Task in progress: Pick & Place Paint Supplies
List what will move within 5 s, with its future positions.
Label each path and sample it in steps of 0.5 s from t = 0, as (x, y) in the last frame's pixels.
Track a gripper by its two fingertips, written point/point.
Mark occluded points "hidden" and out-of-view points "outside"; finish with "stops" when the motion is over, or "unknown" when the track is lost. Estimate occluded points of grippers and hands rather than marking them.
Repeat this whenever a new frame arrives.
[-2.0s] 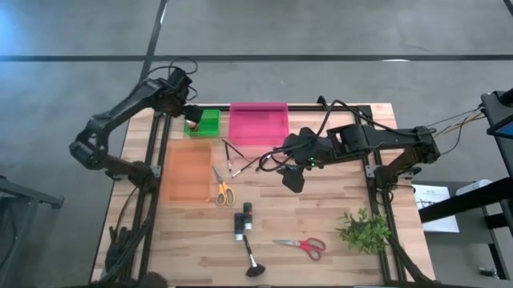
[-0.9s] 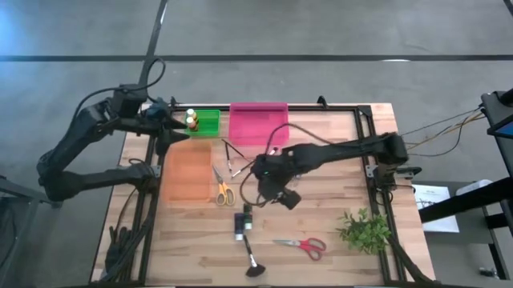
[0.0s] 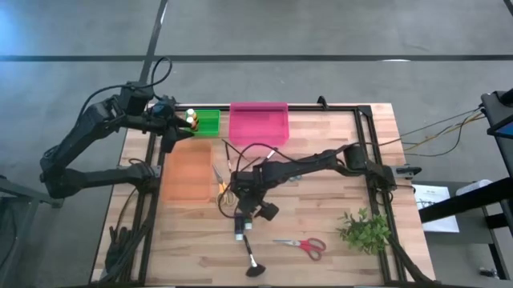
green paint bottle: (248, 216) (253, 219) (249, 194) (245, 168) (245, 150) (249, 147) (249, 147) (249, 148) (233, 152) (205, 128) (204, 104)
robot's left gripper: (191, 126)/(194, 135) (191, 126)/(194, 135) (191, 126)/(194, 135) (209, 128)/(209, 142) (236, 131)/(236, 146) (241, 139)/(240, 154) (241, 140)/(240, 155) (240, 144)/(240, 152) (225, 146)/(224, 154) (199, 123)/(200, 129) (203, 106)/(205, 111)
robot's right gripper: (254, 218)/(241, 208) (258, 219)/(249, 209) (266, 220)/(263, 217) (247, 183)/(244, 177) (253, 156)/(251, 150) (255, 153)/(253, 146) (255, 153)/(253, 146) (255, 154)/(253, 148) (256, 156)/(252, 140) (261, 156)/(259, 140) (262, 156)/(260, 140)

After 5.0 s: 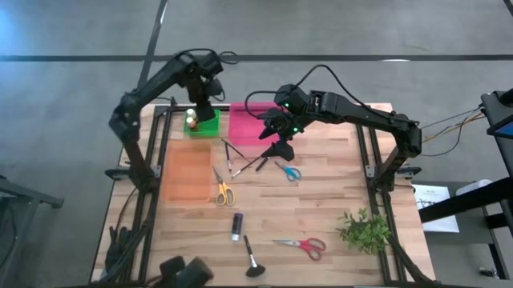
green paint bottle: (204, 104) (203, 108) (205, 108) (206, 112) (207, 112) (207, 112) (204, 114) stops

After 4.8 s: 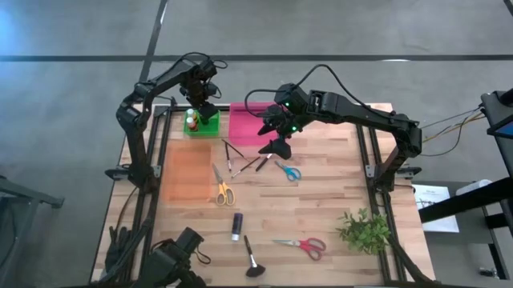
purple paint bottle: (236, 226) (236, 226) (236, 226) (236, 226) (237, 227) (240, 229) (242, 230) (243, 217) (249, 163) (253, 131) (253, 131)
robot's left gripper: (199, 110)/(205, 116) (200, 95)/(206, 103) (205, 85)/(207, 98) (193, 79)/(198, 93) (194, 79)/(199, 92) (193, 81)/(197, 94) (193, 81)/(198, 94) (194, 85)/(198, 99) (210, 104)/(211, 119) (241, 120)/(239, 136) (244, 125)/(243, 137)
robot's right gripper: (259, 152)/(258, 135) (259, 152)/(259, 135) (271, 180)/(264, 163) (258, 212)/(245, 195) (245, 232)/(231, 218) (252, 232)/(239, 220) (250, 228)/(243, 223) (249, 221)/(244, 217) (253, 163)/(249, 156) (263, 136)/(261, 129) (263, 136)/(261, 129)

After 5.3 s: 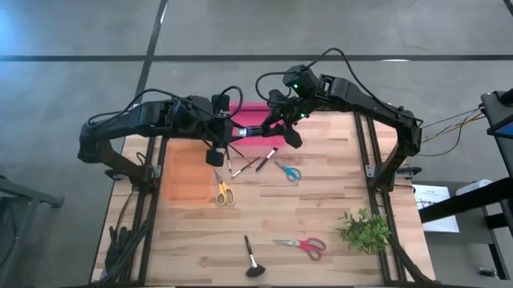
purple paint bottle: (253, 131) (254, 130) (255, 130) (255, 130) (244, 126) (231, 120) (222, 118) (215, 117) (205, 119) stops
robot's left gripper: (244, 129)/(243, 136) (242, 123)/(242, 137) (245, 123)/(244, 136) (245, 126)/(245, 135) (237, 130)/(236, 138) (213, 123)/(213, 130) (222, 106)/(224, 112) (209, 112)/(212, 117) (200, 115)/(203, 119) stops
robot's right gripper: (263, 136)/(261, 129) (263, 136)/(261, 129) (264, 135)/(262, 128) (265, 135)/(262, 128) (265, 137)/(261, 122) (269, 139)/(266, 121) stops

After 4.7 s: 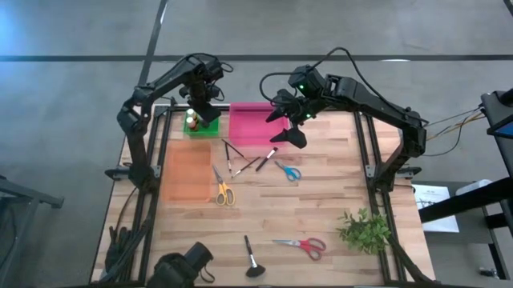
robot's left gripper: (200, 115)/(203, 119) (201, 113)/(204, 116) (200, 116)/(203, 119) (199, 118)/(202, 121) (200, 116)/(204, 119) (200, 116)/(204, 120) (200, 116)/(204, 120) (198, 116)/(204, 121) (199, 111)/(205, 117) (220, 90)/(223, 96) (225, 115)/(225, 119)
robot's right gripper: (270, 141)/(267, 123) (270, 141)/(267, 122) (270, 140)/(266, 122) (270, 140)/(266, 122) (270, 140)/(266, 122) (270, 140)/(266, 122) (270, 140)/(266, 122) (270, 140)/(266, 122) (270, 140)/(266, 122) (271, 141)/(268, 123) (283, 150)/(281, 134)

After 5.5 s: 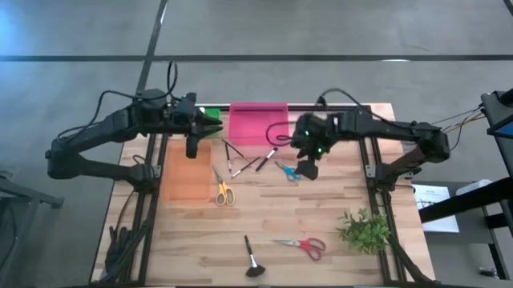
robot's right gripper: (294, 173)/(297, 158) (288, 178)/(292, 171) (283, 171)/(290, 163) (281, 169)/(286, 162) (279, 168)/(283, 163) (281, 170)/(285, 165) (281, 170)/(284, 164) (281, 170)/(284, 165) (281, 170)/(283, 167) (280, 169)/(280, 168) (275, 165)/(275, 165)

